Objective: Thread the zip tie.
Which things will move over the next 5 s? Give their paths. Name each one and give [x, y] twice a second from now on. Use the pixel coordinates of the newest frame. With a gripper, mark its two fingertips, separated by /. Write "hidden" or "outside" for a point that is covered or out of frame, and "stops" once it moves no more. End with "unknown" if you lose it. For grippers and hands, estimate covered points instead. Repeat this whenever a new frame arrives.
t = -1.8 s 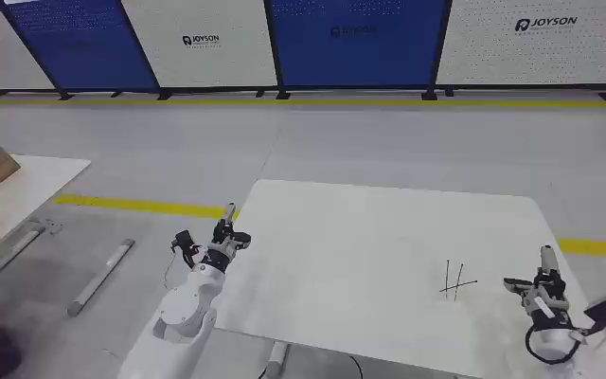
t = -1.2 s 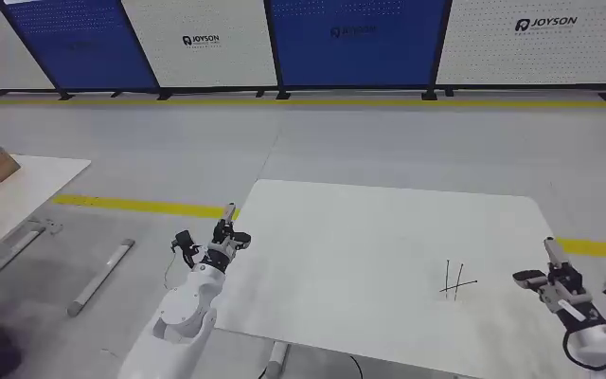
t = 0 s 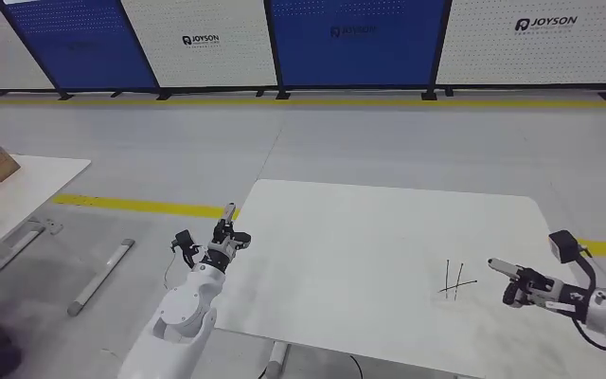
robot's right gripper: [490, 262]/[502, 293] [492, 263]/[499, 290] [494, 273]/[510, 303] [485, 277]/[504, 306] [479, 261]/[496, 287] [472, 265]/[493, 291] [459, 267]/[481, 291] [464, 266]/[482, 287] [464, 272]/[476, 285] [466, 274]/[475, 285] [471, 279]/[471, 279]

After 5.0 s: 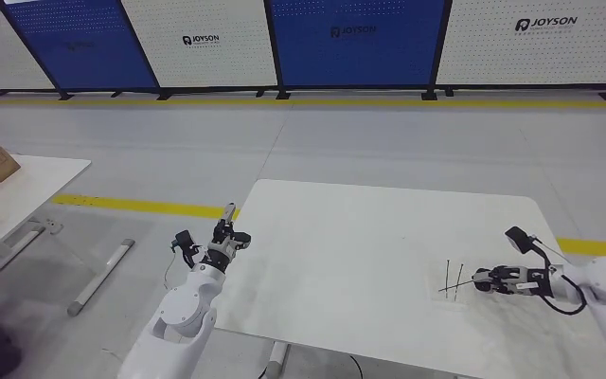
black zip tie: [458, 285] [466, 275] [455, 267] [435, 256] [415, 247] [415, 247] [406, 245] [387, 248] [363, 250] [352, 249] [352, 249]
robot's left gripper: [243, 234]/[231, 202] [243, 234]/[231, 202] [243, 234]/[231, 202] [243, 234]/[231, 202] [243, 234]/[231, 202] [292, 247]/[290, 218] [304, 254]/[305, 224] [334, 271]/[341, 243] [340, 271]/[343, 239] [344, 267]/[344, 235] [349, 263]/[346, 230]
robot's right gripper: [471, 279]/[471, 279] [478, 268]/[478, 268] [477, 266]/[477, 267] [452, 240]/[452, 240] [430, 242]/[430, 243] [430, 242]/[430, 243] [434, 235]/[434, 235] [393, 248]/[393, 248] [376, 246]/[376, 246] [369, 247]/[369, 247] [369, 247]/[369, 247]

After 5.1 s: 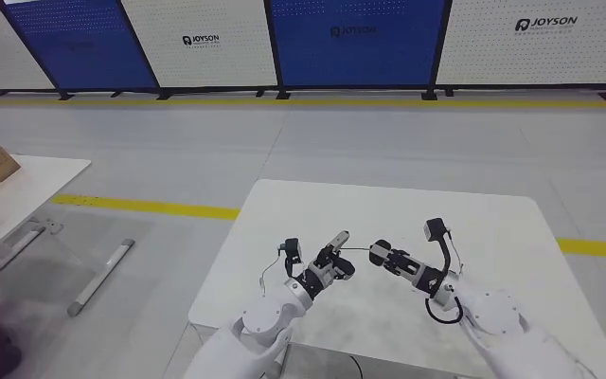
black zip tie: [352, 249] [345, 254] [345, 254] [345, 254] [345, 254] [345, 254] [345, 253] [345, 253] [344, 257] [344, 264] [346, 268]
robot's left gripper: [349, 263]/[346, 230] [352, 260]/[348, 227] [350, 260]/[345, 227] [350, 254]/[346, 235] [349, 245]/[349, 244] [350, 257]/[346, 237] [350, 249]/[350, 247] [351, 249]/[351, 249] [348, 251]/[348, 251] [349, 260]/[349, 260] [352, 270]/[352, 270]
robot's right gripper: [369, 247]/[369, 247] [361, 251]/[361, 251] [361, 251]/[361, 251] [361, 251]/[361, 251] [361, 251]/[361, 251] [361, 251]/[361, 251] [361, 251]/[361, 251] [361, 251]/[361, 252] [386, 243]/[382, 254] [399, 242]/[390, 256] [399, 242]/[390, 256]

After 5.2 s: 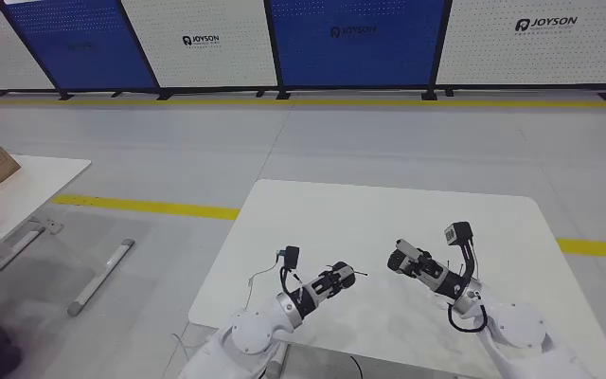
black zip tie: [347, 270] [342, 263] [342, 263] [342, 263] [342, 263] [342, 263] [342, 263] [340, 256] [335, 251] [329, 248] [342, 257]
robot's left gripper: [353, 266]/[353, 266] [348, 260]/[349, 260] [348, 260]/[349, 260] [348, 260]/[349, 260] [348, 260]/[349, 260] [348, 260]/[349, 260] [348, 260]/[349, 260] [350, 256]/[350, 256] [328, 235]/[328, 235] [336, 243]/[336, 243] [351, 253]/[351, 253]
robot's right gripper: [399, 242]/[390, 256] [399, 242]/[390, 256] [400, 245]/[412, 258] [404, 244]/[420, 259] [400, 250]/[419, 264] [414, 250]/[451, 265] stops

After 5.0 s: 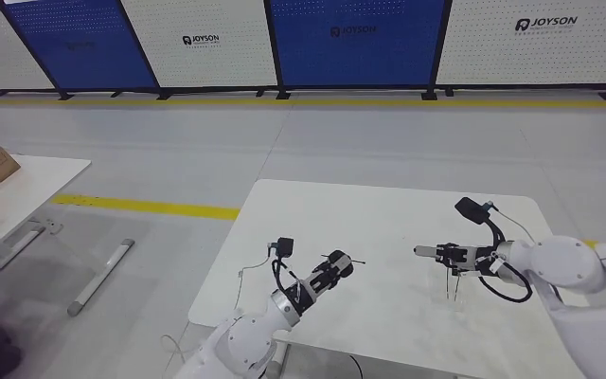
black zip tie: [343, 259] [337, 242] [336, 248] [336, 246] [342, 250] [354, 264] stops
robot's left gripper: [350, 255]/[350, 255] [343, 231]/[344, 231] [343, 246]/[343, 246] [346, 236]/[346, 236] [347, 246]/[347, 246] [361, 259]/[361, 259] stops
robot's right gripper: [414, 250]/[451, 265] [414, 250]/[451, 265] [414, 250]/[451, 265] [414, 250]/[451, 265] [414, 250]/[451, 265] [414, 250]/[451, 265] [418, 254]/[458, 264] [430, 248]/[478, 254] [437, 249]/[491, 252] [437, 245]/[491, 249] [421, 253]/[471, 261]

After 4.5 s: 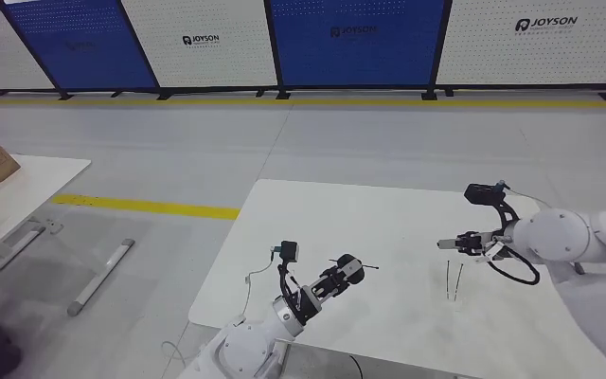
robot's right gripper: [437, 245]/[491, 249] [419, 253]/[468, 261] [416, 254]/[464, 263] [419, 269]/[468, 273] [420, 269]/[468, 273] [427, 273]/[457, 276] [433, 275]/[459, 280] [433, 276]/[459, 281] [434, 274]/[456, 278] stops

